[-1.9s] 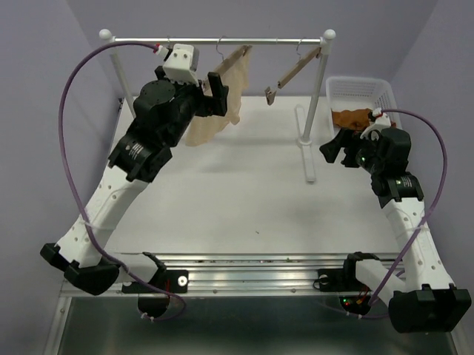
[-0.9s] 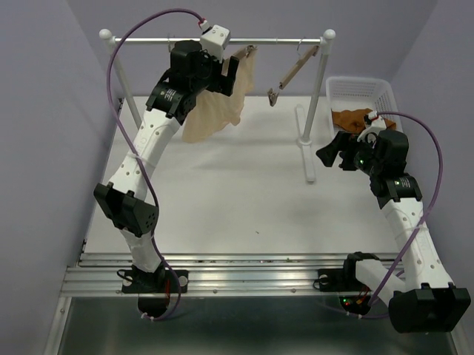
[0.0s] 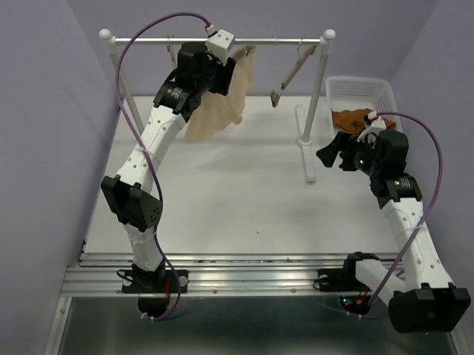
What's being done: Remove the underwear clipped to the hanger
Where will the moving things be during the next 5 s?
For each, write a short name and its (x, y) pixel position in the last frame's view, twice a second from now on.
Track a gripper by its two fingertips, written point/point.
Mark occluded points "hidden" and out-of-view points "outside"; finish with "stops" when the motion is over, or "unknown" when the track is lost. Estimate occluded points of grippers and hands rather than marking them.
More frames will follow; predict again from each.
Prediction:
beige underwear: (221, 98) (222, 98) (225, 91) (224, 96) (220, 120) (220, 155) (229, 194) (236, 210) stops
wooden clip hanger: (223, 68) (227, 67) (227, 61) (226, 66) (223, 92) (221, 130) (228, 174) (235, 193) stops
robot's left gripper: (215, 72)/(230, 79) (222, 73)/(226, 75) (222, 68)/(226, 70) (220, 73)/(224, 75) (217, 99)/(220, 101) (213, 141)/(216, 143) (222, 189)/(224, 190) (224, 200)/(226, 202) stops
robot's right gripper: (317, 152)/(338, 153) (317, 152)/(338, 153) (317, 152)/(338, 153) (317, 152)/(339, 153) (315, 154)/(336, 154) (300, 163)/(314, 151) (286, 180)/(287, 155) (286, 182)/(283, 156) (279, 181)/(275, 157) (280, 190)/(274, 165) (279, 190)/(273, 169)

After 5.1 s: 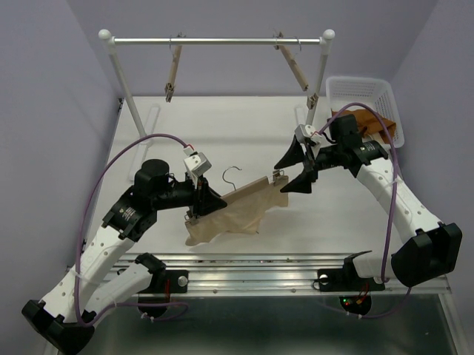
beige underwear: (238, 213) (238, 213) (218, 231) (212, 239) (216, 231) (219, 224) (222, 224) (226, 225) (227, 222) (230, 222) (236, 223)
wooden clip hanger: (235, 195) (235, 196) (235, 196) (234, 193) (229, 173) (224, 153) (231, 150) (235, 146) (236, 142) stops
robot's left gripper: (225, 201)/(227, 204) (225, 201)/(226, 204) (224, 202)/(226, 205) (224, 200)/(226, 202) (215, 180)/(218, 181) (215, 163)/(218, 164) (228, 164)/(230, 164) (230, 157)/(232, 157) (231, 153)/(233, 154) (230, 153)/(232, 154) (226, 154)/(228, 154)
robot's right gripper: (279, 190)/(273, 169) (277, 185)/(273, 175) (275, 180)/(274, 175) (275, 180)/(272, 168) (274, 151)/(288, 137) (267, 150)/(278, 145) (252, 150)/(252, 141) (238, 181)/(236, 165) (219, 212)/(218, 192) (217, 204)/(216, 199) (221, 200)/(221, 200)

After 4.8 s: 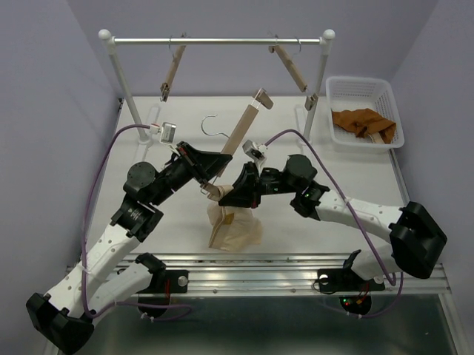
beige underwear: (233, 222) (241, 224) (239, 213) (238, 201) (247, 201) (253, 204) (253, 207) (251, 210) (249, 213) (250, 217) (253, 219)
wooden clip hanger: (235, 141) (230, 144) (228, 149) (238, 165) (247, 174) (248, 178) (246, 180) (244, 182) (240, 183) stops
robot's left gripper: (229, 154)/(231, 155) (226, 158)/(228, 158) (217, 159)/(225, 158) (211, 169)/(219, 166) (212, 181)/(218, 173) (218, 190)/(223, 174) (215, 191)/(217, 172) (215, 192)/(216, 172) (215, 193)/(215, 173) (213, 192)/(214, 178) (214, 191)/(214, 184)
robot's right gripper: (217, 200)/(217, 200) (223, 201)/(223, 201) (224, 188)/(224, 188) (223, 170)/(223, 169) (225, 177)/(226, 176) (232, 183)/(232, 183) (230, 186)/(230, 185) (224, 193)/(224, 192) (223, 193)/(223, 192) (221, 201)/(221, 200) (223, 203)/(223, 202)

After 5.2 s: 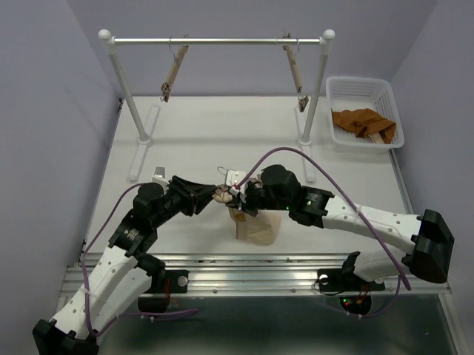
beige underwear: (254, 220) (256, 220) (252, 221) (257, 223) (282, 183) (310, 146) (351, 126) (355, 115) (350, 120) stops
wooden clip hanger: (238, 184) (236, 180) (240, 157) (227, 145) (225, 140) (222, 134) (220, 128) (219, 121) (224, 104) (225, 88) (220, 60)
robot's left gripper: (214, 193)/(215, 186) (212, 192)/(215, 186) (215, 179)/(218, 177) (205, 174)/(208, 173) (202, 169)/(205, 169) (197, 163)/(201, 163) (195, 153)/(199, 153) (192, 141)/(198, 142) (195, 116)/(201, 117) (195, 93)/(202, 94) (202, 45)/(211, 46)
robot's right gripper: (224, 205)/(224, 204) (224, 206)/(224, 205) (225, 198)/(225, 197) (239, 198)/(239, 197) (254, 180)/(255, 180) (329, 99)/(330, 99) (378, 65)/(379, 65) (368, 59)/(389, 62) (358, 78)/(385, 83) (358, 73)/(386, 77) (355, 81)/(383, 84)

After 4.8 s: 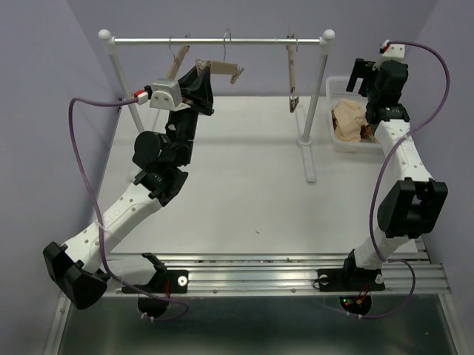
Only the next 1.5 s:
wooden clip hanger: (220, 69) (222, 52) (231, 56) (240, 61)
robot's left gripper: (198, 65)/(206, 66) (202, 42)/(211, 42) (207, 65)/(215, 64) (190, 93)/(218, 88)
robot's right gripper: (356, 76)/(384, 80) (354, 84)/(382, 86) (354, 92)/(382, 94) (365, 99)/(391, 111)

